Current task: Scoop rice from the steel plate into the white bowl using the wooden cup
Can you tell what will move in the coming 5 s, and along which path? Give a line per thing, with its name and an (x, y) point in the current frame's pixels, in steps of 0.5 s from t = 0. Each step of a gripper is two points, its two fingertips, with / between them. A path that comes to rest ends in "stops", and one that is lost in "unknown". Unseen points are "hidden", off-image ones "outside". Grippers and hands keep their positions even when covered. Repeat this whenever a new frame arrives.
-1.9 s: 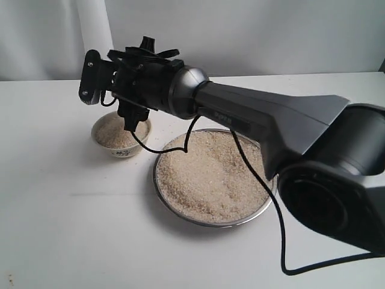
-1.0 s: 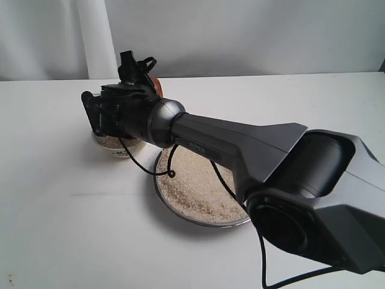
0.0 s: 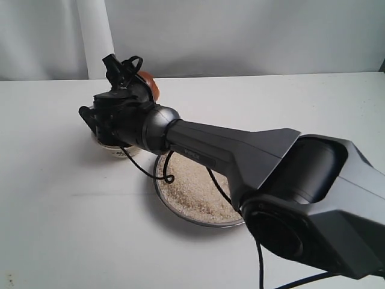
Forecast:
brown wooden cup: (138, 92) (132, 88) (144, 93) (138, 85) (137, 82) hidden (184, 54) (243, 93) (265, 129) (265, 148) (260, 159)
robot's right gripper: (152, 96)/(132, 66) (146, 93)/(123, 61) (160, 98)/(134, 70) (157, 87)/(129, 60) (155, 84)/(125, 57) (148, 91)/(126, 57) (184, 79)/(189, 35) (254, 114)/(246, 75) (285, 139)/(263, 108) (284, 152)/(259, 124) (273, 154)/(247, 129)

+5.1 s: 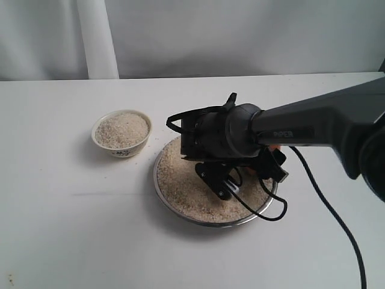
brown wooden cup: (259, 161) (241, 170) (229, 170) (211, 169) (205, 160) (209, 156) (218, 141) (217, 102) (197, 80) (153, 75) hidden
robot's right gripper: (278, 156)/(250, 132) (256, 179)/(233, 151) (242, 188)/(221, 158) (220, 194)/(208, 160) (207, 189)/(206, 154) (195, 183)/(201, 149) (218, 174)/(234, 142) (203, 118)/(230, 90) (176, 94)/(205, 66) (141, 89)/(162, 57) (144, 99)/(152, 63)

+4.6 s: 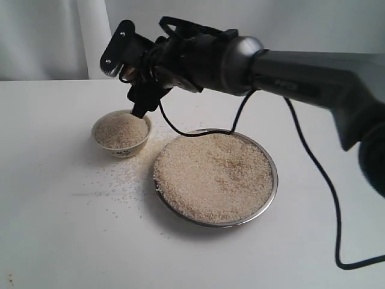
brown wooden cup: (143, 75) hidden hidden hidden hidden (144, 96) (140, 94) (136, 92) (134, 88) (134, 83) (133, 79)
robot's right gripper: (142, 89)/(160, 55) (147, 102)/(151, 67) (153, 101)/(150, 64) (155, 112)/(143, 78) (158, 107)/(144, 74) (157, 104)/(141, 71) (154, 97)/(135, 65) (147, 97)/(125, 67) (147, 88)/(122, 59) (146, 86)/(122, 57) (148, 81)/(120, 53)

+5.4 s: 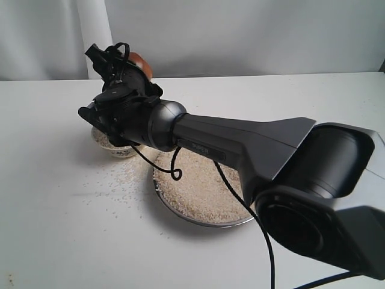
brown wooden cup: (132, 75) (132, 72) (132, 68) (133, 70) hidden (140, 0) hidden (338, 108) (323, 158) (311, 170) (316, 170)
robot's right gripper: (146, 75)/(116, 48) (145, 71)/(114, 45) (146, 66)/(115, 40) (147, 75)/(121, 45) (123, 44)/outside outside (289, 25)/outside (300, 129)/(347, 115) (287, 172)/(323, 157) (282, 173)/(316, 159) (288, 170)/(323, 159)

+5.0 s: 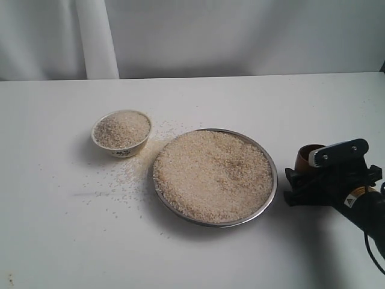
robot's right gripper: (288, 170)/(323, 159) (287, 170)/(325, 158) (296, 144)/(340, 132) (346, 70)/(382, 59) outside outside outside outside outside outside outside

